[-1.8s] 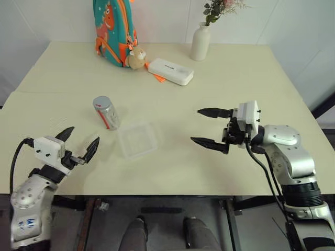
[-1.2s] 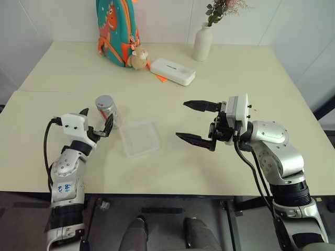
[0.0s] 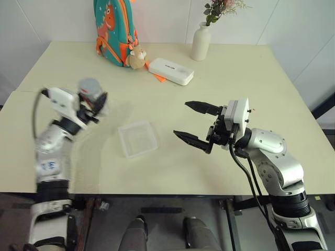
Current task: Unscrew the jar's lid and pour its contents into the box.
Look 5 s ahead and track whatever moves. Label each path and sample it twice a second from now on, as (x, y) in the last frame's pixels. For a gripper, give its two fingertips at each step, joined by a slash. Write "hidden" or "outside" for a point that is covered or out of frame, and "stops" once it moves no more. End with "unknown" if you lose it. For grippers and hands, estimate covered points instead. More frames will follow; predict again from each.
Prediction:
silver jar: (95, 99) (117, 106) (147, 120) (148, 120) (159, 131) (151, 125) (144, 118) (146, 120) stops
grey jar lid with red mark: (90, 87) (112, 92) (144, 105) (146, 105) (159, 115) (150, 108) (141, 101) (144, 103) stops
left gripper: (90, 91)/(107, 93) (118, 99)/(129, 105) (153, 112)/(158, 124) (154, 112)/(159, 123) (169, 123)/(173, 136) (160, 115)/(164, 129) (151, 107)/(156, 121) (155, 108)/(160, 121) stops
right gripper: (184, 103)/(173, 131) (161, 95)/(148, 121) (139, 91)/(125, 116) (139, 92)/(129, 108) (146, 104)/(147, 125) (144, 92)/(142, 119) (142, 81)/(138, 112) (133, 79)/(126, 108) (167, 70)/(160, 96) (151, 75)/(146, 102) (135, 79)/(129, 107)

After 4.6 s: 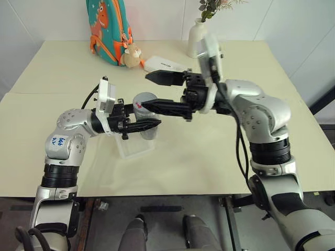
right gripper: (144, 76)/(140, 104) (133, 80)/(126, 107) (168, 70)/(160, 94) (169, 72)/(161, 96) (146, 79)/(139, 104) (145, 81)/(137, 107) (174, 74)/(166, 98) (143, 75)/(138, 103) (130, 84)/(124, 111) (139, 86)/(135, 113) (143, 89)/(141, 116)

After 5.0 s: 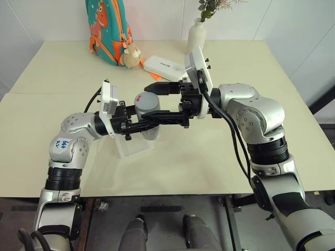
silver jar: (149, 118) (149, 118) (149, 117) (145, 114) (132, 107) (128, 105) (100, 102) (94, 113) (103, 110) (119, 108) (122, 107)
grey jar lid with red mark: (147, 102) (146, 102) (146, 94) (159, 73) (216, 116) (224, 134) hidden hidden hidden hidden hidden
left gripper: (157, 108)/(162, 121) (157, 108)/(162, 121) (157, 106)/(163, 119) (154, 104)/(160, 116) (139, 96)/(147, 107) (135, 94)/(143, 104) (106, 91)/(115, 102) (93, 104)/(107, 114) (108, 98)/(111, 114) (125, 104)/(134, 106) (129, 105)/(138, 108)
right gripper: (143, 89)/(141, 116) (140, 89)/(136, 113) (139, 85)/(136, 103) (153, 65)/(148, 79) (214, 109)/(206, 117) (230, 123)/(214, 131) (191, 109)/(182, 130) (182, 109)/(174, 131) (186, 113)/(177, 135) stops

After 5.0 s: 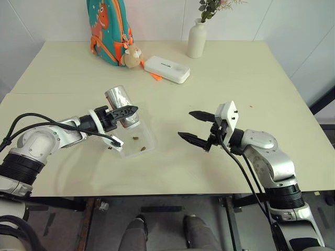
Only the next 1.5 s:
silver jar: (122, 107) (99, 90) (83, 102) (70, 110)
left gripper: (129, 105)/(138, 108) (97, 78)/(110, 94) (80, 95)/(96, 103) (60, 111)/(85, 114)

